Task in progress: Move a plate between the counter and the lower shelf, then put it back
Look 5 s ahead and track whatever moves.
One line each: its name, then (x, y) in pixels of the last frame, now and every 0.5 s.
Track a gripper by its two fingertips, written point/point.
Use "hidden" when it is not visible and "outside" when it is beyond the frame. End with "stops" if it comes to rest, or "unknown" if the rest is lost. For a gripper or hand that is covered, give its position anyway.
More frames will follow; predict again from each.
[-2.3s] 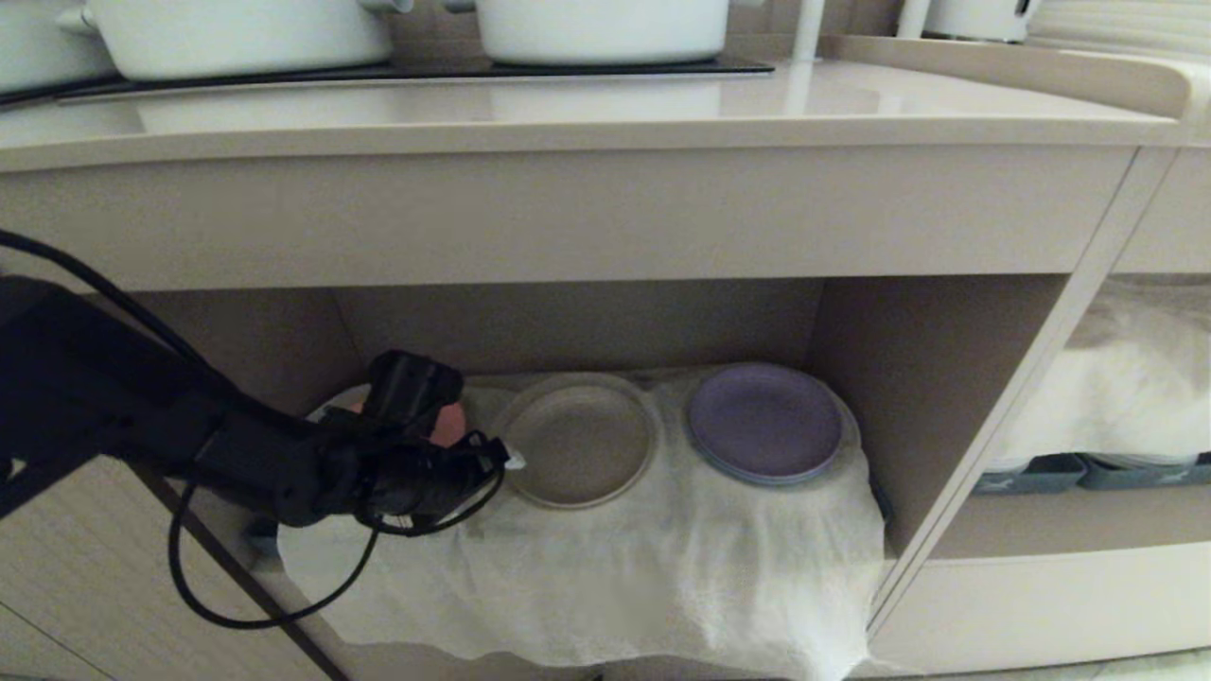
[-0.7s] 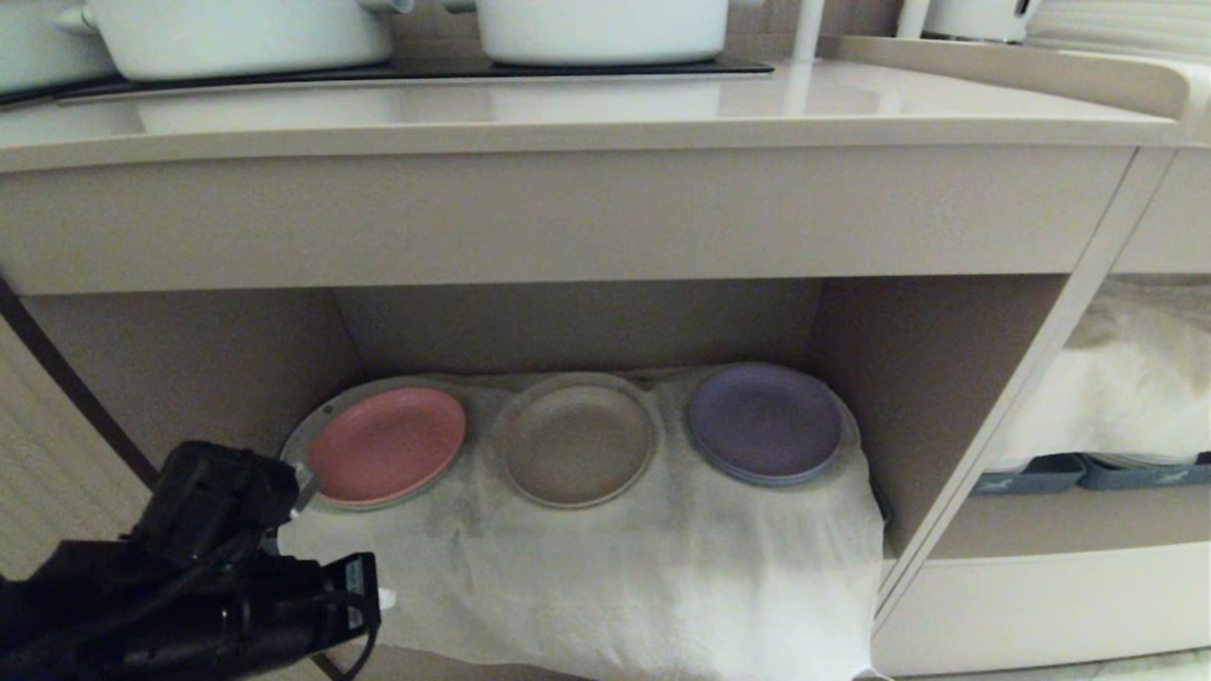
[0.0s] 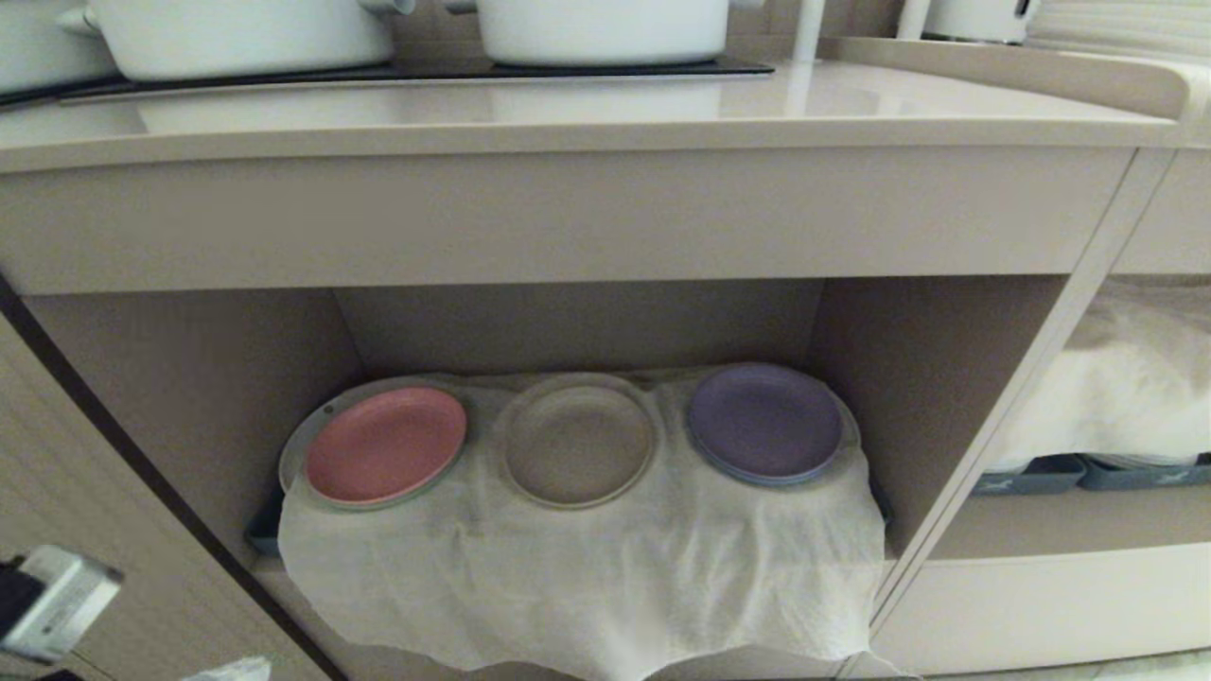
robot's left gripper: (263, 671)/(266, 672) outside outside outside outside outside outside outside outside outside outside

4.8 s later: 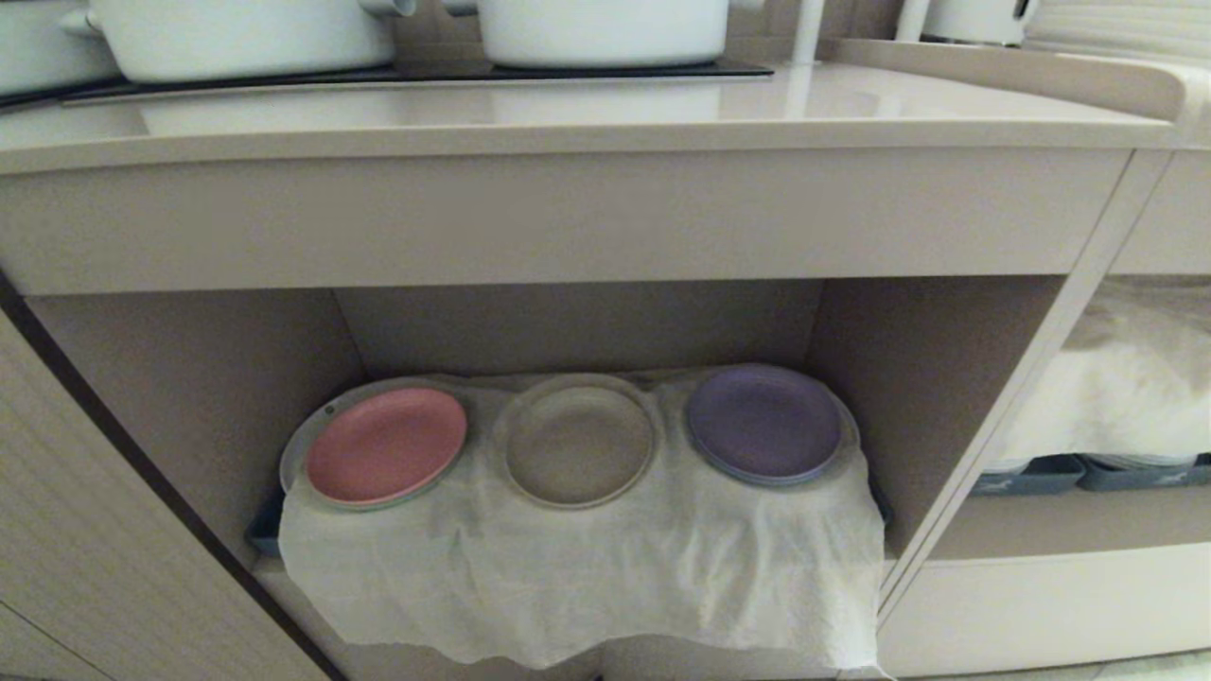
robot's left gripper: outside outside outside (129, 667)/(132, 669) (225, 610)/(228, 611) (314, 590)/(316, 590) (405, 537)/(407, 537) (454, 518)/(457, 518) (470, 507)/(472, 506) (493, 513)/(496, 513) (509, 495)/(511, 495)

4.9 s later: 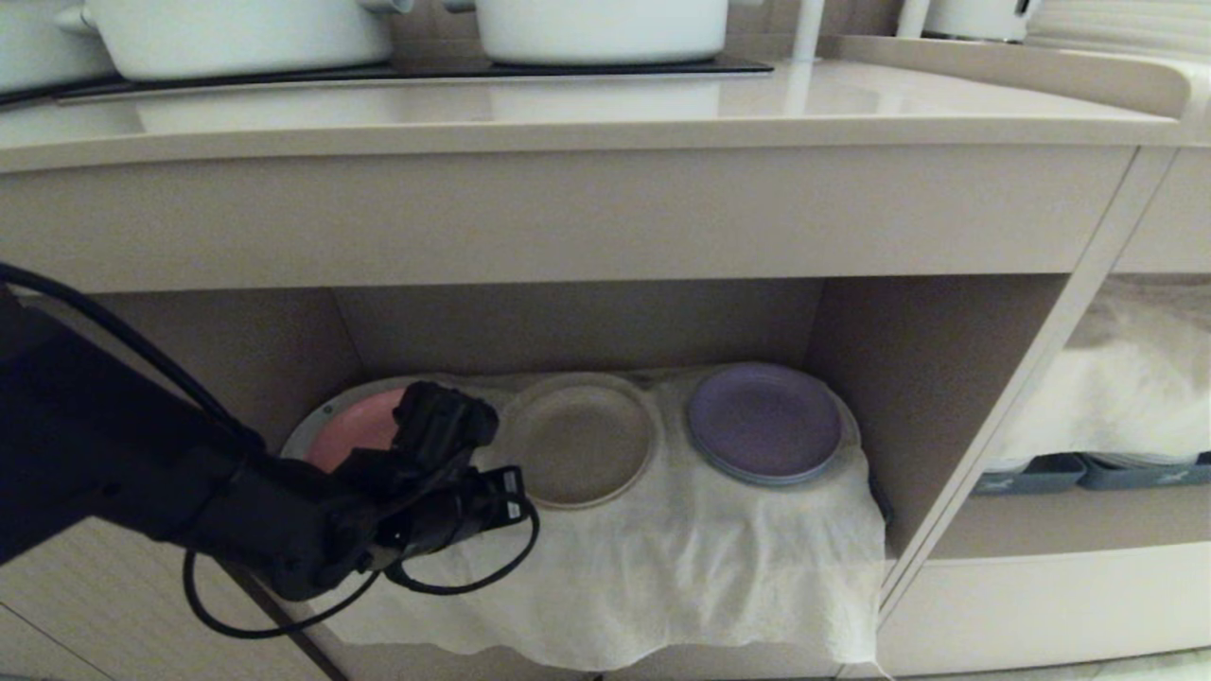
robot's left gripper: (505, 499)/(507, 498) (505, 494)/(536, 483) (496, 498)/(555, 475) (498, 493)/(567, 467) (503, 494)/(574, 467) (502, 497)/(576, 469) (503, 498)/(577, 470) (523, 487)/(557, 474) (535, 481)/(540, 479) (525, 485)/(530, 483) (507, 493)/(512, 491)

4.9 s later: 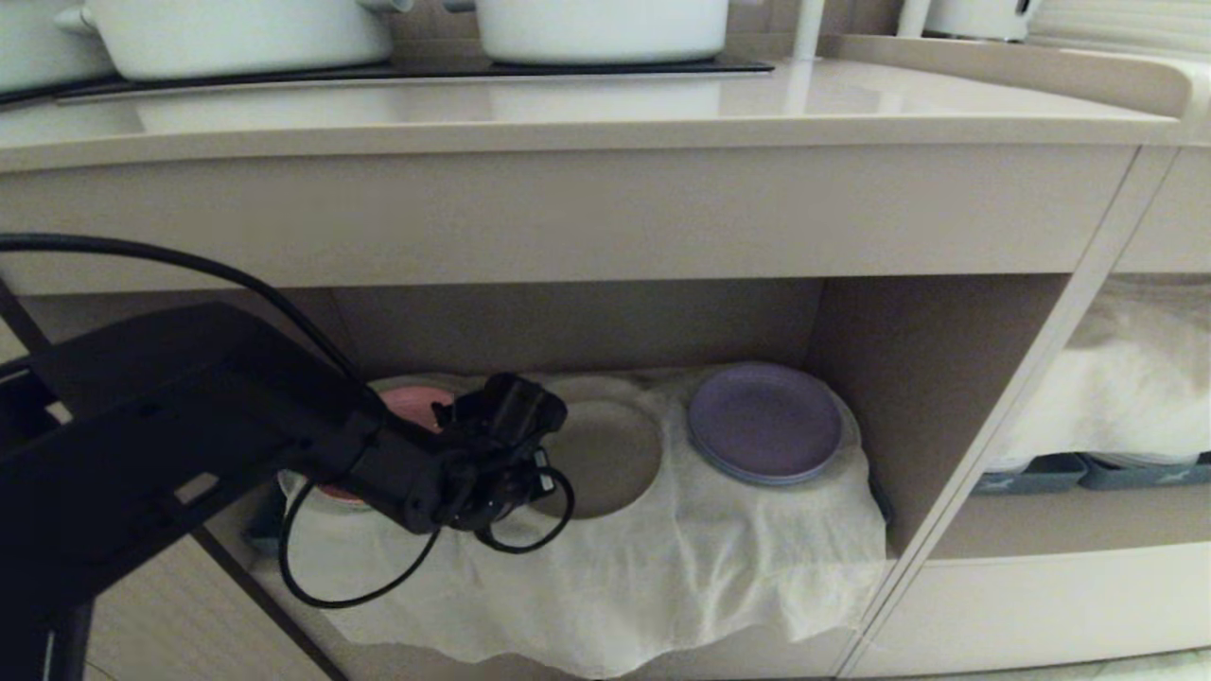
beige plate: (579, 458) (565, 477) (556, 496) (542, 519) (536, 539) (532, 546) (519, 561) (506, 576) (490, 590) (464, 603) (434, 618)
robot's left gripper: (512, 487)/(517, 485) (494, 509)/(499, 507) (480, 514)/(485, 512) (457, 534)/(462, 532) (443, 548)/(448, 546) (438, 559)/(443, 556) (440, 572)/(445, 569) (408, 598)/(414, 594) (383, 609)/(389, 606) (349, 635)/(355, 631) (314, 652)/(320, 648)

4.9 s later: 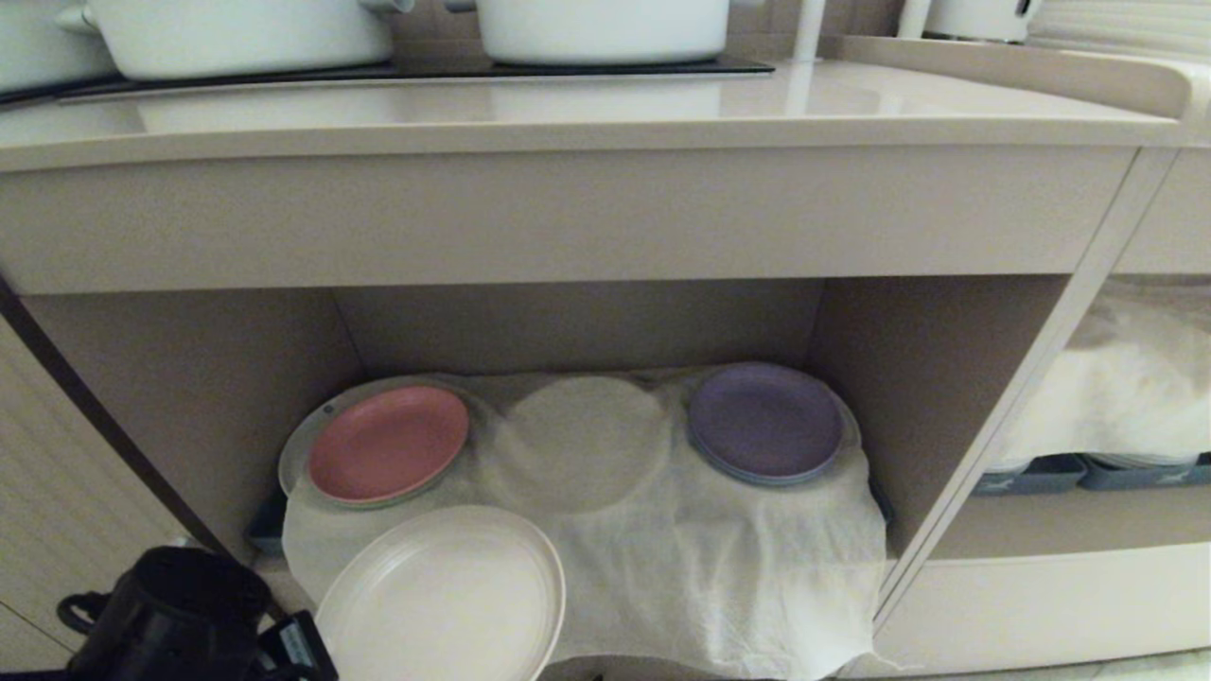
beige plate: (439, 615) (419, 627) (399, 639) (396, 639) (397, 638) (405, 629) stops
robot's left gripper: (319, 654)/(325, 650) (309, 648)/(315, 643) outside outside/(274, 679) (270, 678)/(276, 675) (278, 670)/(285, 666) outside stops

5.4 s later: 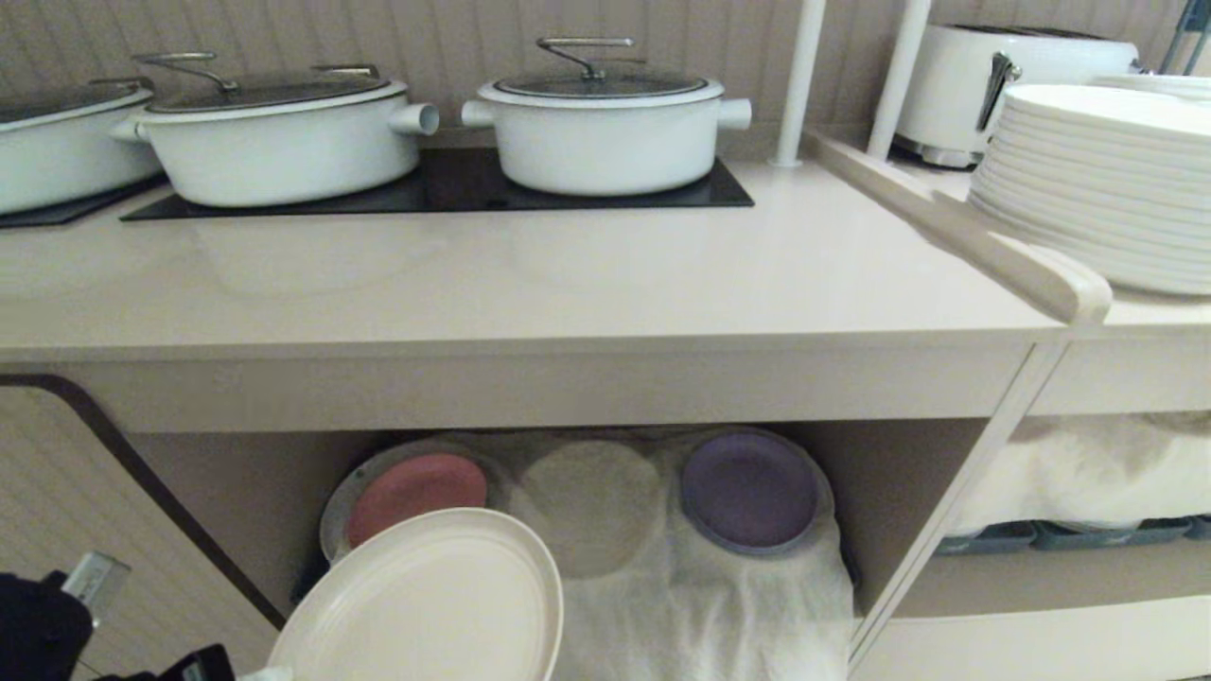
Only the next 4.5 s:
beige plate: (414, 630) (416, 626) (418, 624) (418, 622) (419, 619) (420, 616) (424, 609) (439, 588) (466, 561) (525, 515)
robot's left gripper: (280, 679)/(286, 676) (283, 673)/(289, 669) (283, 673)/(289, 668) (283, 670)/(289, 666) (284, 668)/(290, 664) (285, 665)/(291, 661) (285, 665)/(291, 661) (288, 656)/(294, 652) (339, 588)/(345, 584) (413, 530)/(419, 527)

